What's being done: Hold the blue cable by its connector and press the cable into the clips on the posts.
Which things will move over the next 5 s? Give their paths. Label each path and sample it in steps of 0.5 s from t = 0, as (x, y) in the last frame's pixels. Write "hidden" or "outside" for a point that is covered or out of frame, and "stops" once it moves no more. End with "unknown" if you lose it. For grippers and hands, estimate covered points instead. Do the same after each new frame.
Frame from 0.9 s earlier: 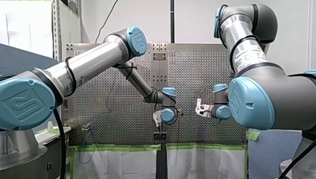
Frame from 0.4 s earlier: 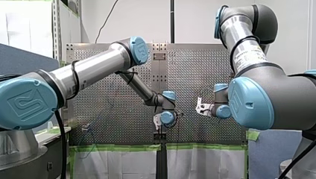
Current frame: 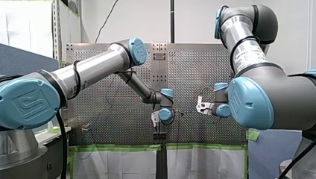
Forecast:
robot's left gripper: (172, 113) (170, 115) (171, 115) (172, 109) (173, 114) (178, 112) (180, 113) (180, 114) (180, 114) (180, 114) (180, 108)

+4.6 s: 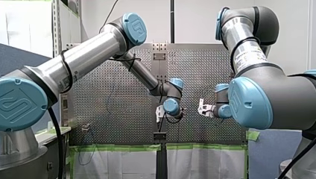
robot's left gripper: (180, 114) (179, 106) (173, 95) (170, 88) (168, 82) (162, 80) (155, 79) (146, 83) stops

